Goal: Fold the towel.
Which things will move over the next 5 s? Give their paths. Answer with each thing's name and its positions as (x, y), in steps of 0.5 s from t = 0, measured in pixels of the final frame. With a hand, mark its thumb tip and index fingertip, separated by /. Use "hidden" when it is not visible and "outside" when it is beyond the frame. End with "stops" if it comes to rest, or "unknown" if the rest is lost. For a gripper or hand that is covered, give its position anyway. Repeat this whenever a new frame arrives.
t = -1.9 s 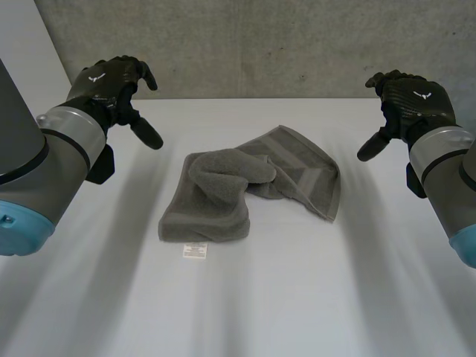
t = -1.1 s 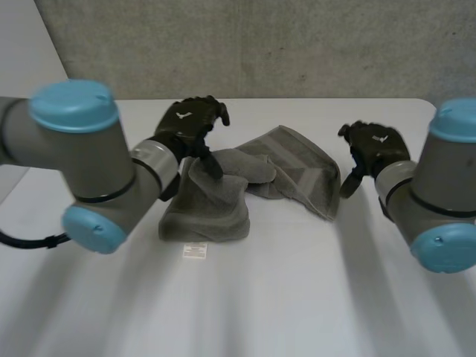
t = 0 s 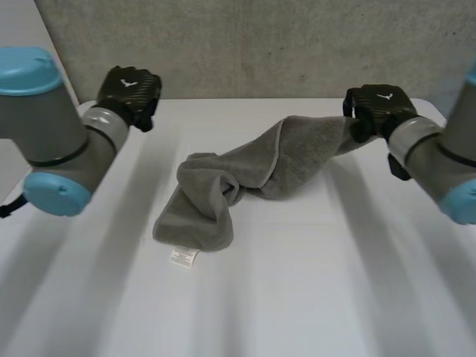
grey towel: (251, 174) (255, 180) (258, 186) (257, 191) (250, 193) (242, 195) (243, 196) (244, 197) (245, 197) (247, 196) (249, 194)
left hand: (148, 128)/(152, 113) (178, 154)/(183, 139) (208, 181)/(214, 164) (211, 198)/(218, 181) (175, 201)/(182, 186) (138, 204)/(146, 190) (147, 207)/(163, 186) (155, 210)/(180, 182) (164, 216)/(191, 185) (172, 226)/(193, 200) (181, 237)/(196, 215)
right hand: (358, 138)/(350, 121) (364, 168)/(354, 149) (370, 198)/(359, 177) (374, 216)/(362, 194) (375, 216)/(362, 194) (376, 216)/(362, 193) (375, 217)/(361, 195) (374, 217)/(360, 196) (374, 219)/(360, 197) stops

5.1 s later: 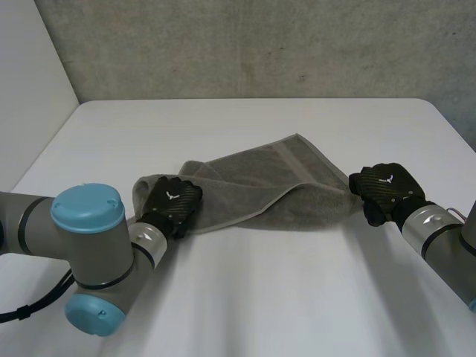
grey towel: (249, 193) (248, 191) (246, 177) (237, 126) (227, 75) (227, 75) (239, 150) (247, 180) stops
left hand: (179, 235)/(195, 213) (177, 228)/(187, 212) (158, 202)/(166, 189) (131, 133)/(141, 121) (104, 64)/(116, 54) (94, 64)/(107, 53) (110, 169)/(122, 150) (120, 217)/(135, 190) (125, 230)/(141, 197) (126, 236)/(141, 197) (126, 233)/(139, 192)
right hand: (373, 222)/(358, 198) (374, 222)/(359, 199) (374, 207)/(359, 186) (368, 138)/(355, 118) (362, 68)/(351, 50) (367, 71)/(355, 52) (390, 181)/(371, 158) (404, 222)/(386, 197) (410, 220)/(393, 196) (410, 223)/(392, 198) (407, 226)/(390, 201)

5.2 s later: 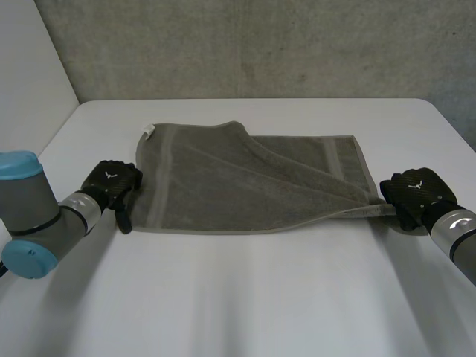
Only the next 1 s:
left hand: (126, 231)/(138, 190) (128, 212)/(135, 195) (120, 194)/(127, 178)

